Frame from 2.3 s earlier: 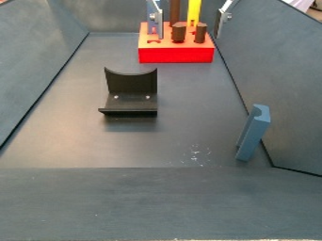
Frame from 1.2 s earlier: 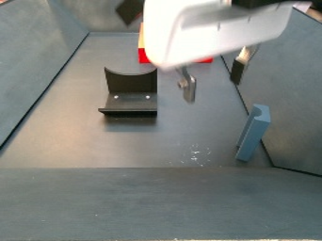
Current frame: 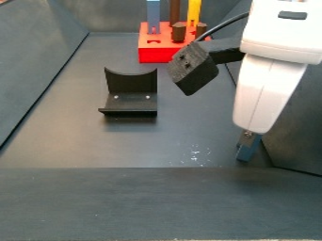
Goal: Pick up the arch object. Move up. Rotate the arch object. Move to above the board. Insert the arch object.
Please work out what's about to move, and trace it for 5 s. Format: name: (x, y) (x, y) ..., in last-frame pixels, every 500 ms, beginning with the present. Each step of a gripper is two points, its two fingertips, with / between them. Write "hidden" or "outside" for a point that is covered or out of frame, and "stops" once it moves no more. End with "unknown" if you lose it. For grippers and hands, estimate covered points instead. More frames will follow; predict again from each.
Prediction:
blue arch block: (253, 132) (252, 131) (250, 130) (249, 129) (252, 125) (245, 98) (232, 56) (218, 24) (210, 6) (211, 6) (213, 6)
gripper: (246, 140)/(257, 111) (250, 146)/(259, 115) (252, 138)/(257, 125) (250, 134)/(254, 121) (253, 134)/(257, 121) (261, 114)/(265, 101) (232, 59)/(238, 50) (212, 7)/(219, 3) (207, 1)/outside (204, 0)/outside outside

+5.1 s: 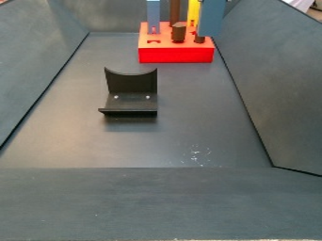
gripper: outside outside/(224, 0) outside/(222, 0) outside/(220, 1) outside/(217, 1) outside/(213, 1) outside/(209, 1) outside/(206, 0) outside outside (222, 5)/(202, 5)

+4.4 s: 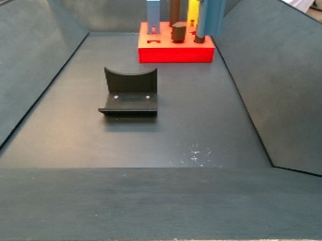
blue arch block: (213, 6) (213, 6) (209, 34) (205, 56) (203, 68) (201, 81) stops
gripper: outside (223, 0)/(202, 0) (217, 31)/(198, 31) (211, 57)/(194, 57) (208, 77)/(192, 77) (218, 69)/(181, 68) (223, 48)/(185, 49) (220, 47)/(187, 53) (215, 45)/(192, 56) (209, 43)/(198, 58) (203, 42)/(205, 59)

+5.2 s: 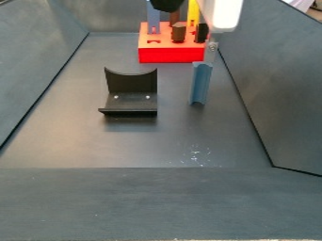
blue arch block: (201, 83) (201, 83) (201, 83) (201, 83) (201, 83) (201, 83) (201, 83) (204, 79) (210, 62) (218, 35) (228, 8)
gripper: (201, 42)/(208, 60) (195, 43)/(215, 59) (190, 44)/(220, 57) (186, 46)/(224, 55) (185, 49)/(224, 52) (185, 53)/(224, 53) (184, 73)/(220, 73) (192, 79)/(208, 79) (198, 60)/(216, 60) (206, 33)/(225, 34) outside/(237, 0)

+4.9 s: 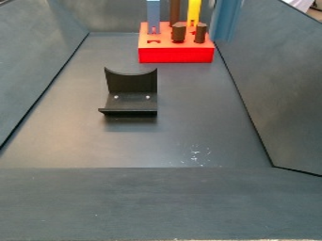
blue arch block: (226, 10) (235, 0) hidden hidden hidden hidden (161, 0) (153, 14) (155, 21) (154, 27) (153, 33)
gripper: (214, 6)/(235, 7) outside outside outside outside outside outside (146, 12)/(159, 12) (149, 20)/(161, 20) (148, 22)/(160, 22) (146, 30)/(157, 30)

